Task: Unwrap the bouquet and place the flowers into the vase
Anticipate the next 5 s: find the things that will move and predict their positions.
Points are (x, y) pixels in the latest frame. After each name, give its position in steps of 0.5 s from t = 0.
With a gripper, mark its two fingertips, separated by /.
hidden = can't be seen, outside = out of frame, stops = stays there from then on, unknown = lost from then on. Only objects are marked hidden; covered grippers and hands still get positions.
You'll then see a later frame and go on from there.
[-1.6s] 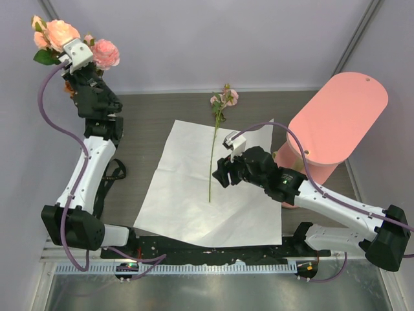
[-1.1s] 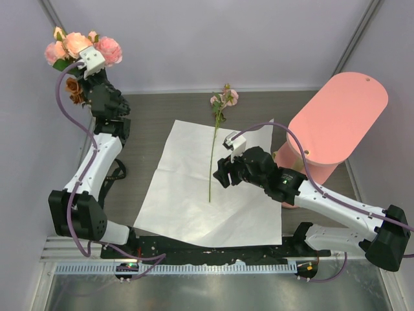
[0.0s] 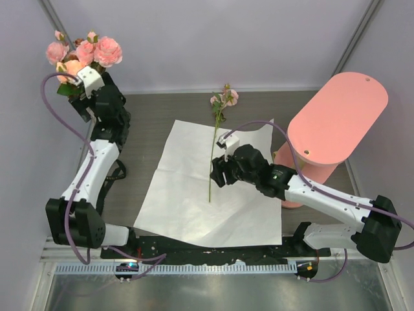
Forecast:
peach rose stem: (75, 80) (74, 92) (72, 102) stops
pink rose stem: (217, 133) (217, 133) (217, 133) (217, 133) (217, 133) (218, 128) (213, 137) (204, 150) (198, 151) (152, 127) (94, 70)
robot's left gripper: (79, 104)/(101, 87) (100, 126)/(120, 108) (148, 161)/(164, 150) (158, 174)/(172, 167) (158, 176)/(173, 169) (157, 176)/(172, 169) (168, 167)/(179, 156) (191, 156)/(199, 148) (197, 145)/(203, 140) (170, 128)/(171, 128) (94, 79)/(96, 78)
robot's right gripper: (211, 176)/(222, 168) (207, 167)/(220, 163) (207, 156)/(219, 156) (215, 148)/(221, 149) (210, 145)/(216, 146) (215, 145)/(215, 145) (218, 137)/(218, 137) (214, 172)/(214, 172) (213, 175)/(213, 175) (208, 180)/(213, 173) (209, 179)/(216, 171)

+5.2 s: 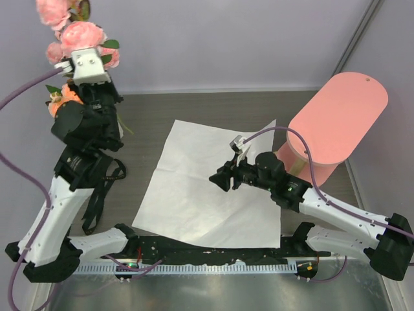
peach rose stem: (72, 102) (72, 102) (68, 101) (67, 102) (66, 102) (62, 99) (71, 99) (65, 98) (60, 96) (67, 97) (68, 97)
pink rose stem: (81, 52) (76, 38) (69, 35) (70, 36) (71, 41) (75, 48) (76, 53) (87, 55) (86, 59) (87, 64) (87, 64)
robot's left gripper: (98, 67)/(101, 67) (76, 46)/(79, 45) (66, 41)/(69, 40) (70, 40)/(73, 39) (75, 55)/(77, 55) (81, 66)/(83, 65) (82, 71)/(84, 69) (82, 87)/(95, 80) (80, 97)/(106, 83) (84, 107)/(110, 93) (86, 118)/(112, 104)

